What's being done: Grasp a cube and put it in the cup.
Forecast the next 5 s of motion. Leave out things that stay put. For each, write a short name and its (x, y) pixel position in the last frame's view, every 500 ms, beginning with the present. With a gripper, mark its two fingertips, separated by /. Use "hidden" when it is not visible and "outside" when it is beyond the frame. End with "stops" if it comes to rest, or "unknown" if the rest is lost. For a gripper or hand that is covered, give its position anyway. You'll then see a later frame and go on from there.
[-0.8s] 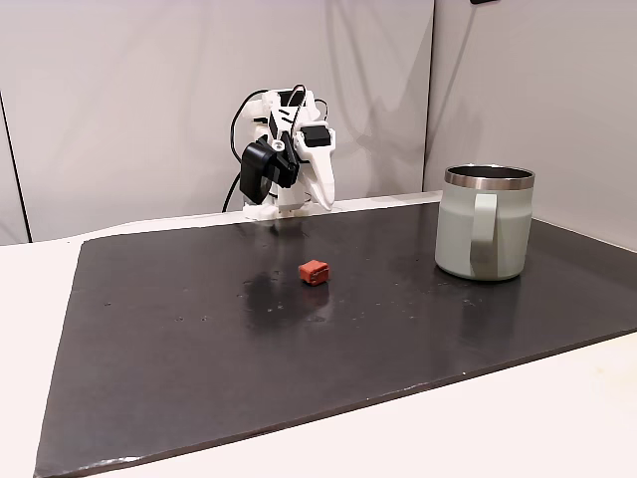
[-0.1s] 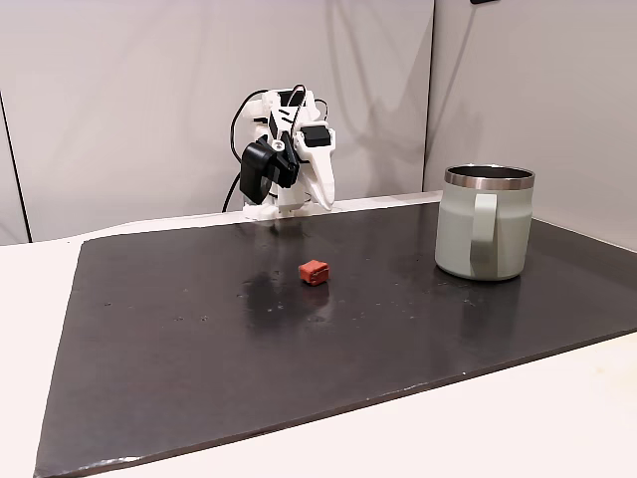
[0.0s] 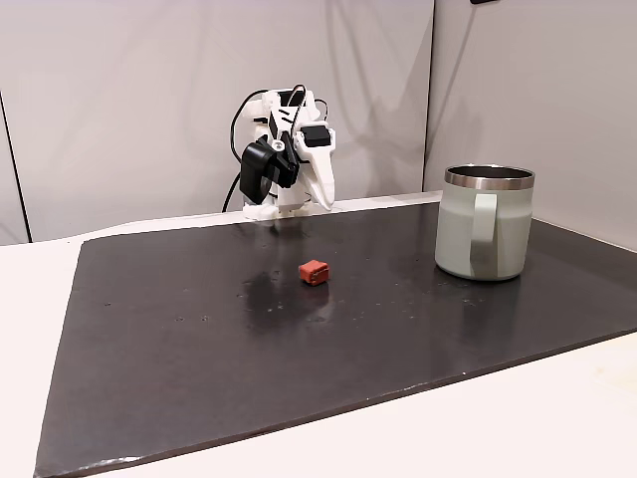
white robot gripper: (326, 207)/(330, 209) (324, 182)/(328, 184) (316, 163)/(320, 164) (307, 171)/(313, 169) (310, 202)/(316, 200) (310, 220)/(314, 220) (311, 225)/(317, 227) (311, 232)/(328, 240) (306, 254)/(321, 266) (303, 270)/(316, 283) (306, 275)/(314, 285)

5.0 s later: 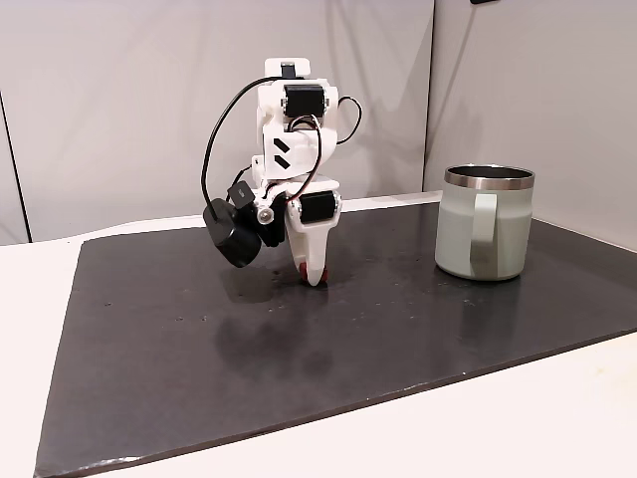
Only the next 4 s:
small red cube: (314, 272) (327, 217) (340, 162) (371, 124) (428, 114) (460, 135) (472, 168) hidden hidden
white robot gripper: (306, 275)/(314, 285) (317, 221)/(327, 227) (329, 167)/(341, 169) (359, 131)/(374, 129) (415, 124)/(436, 114) (447, 143)/(471, 138) (454, 147)/(486, 135) (456, 146)/(495, 129) (457, 146)/(500, 126)

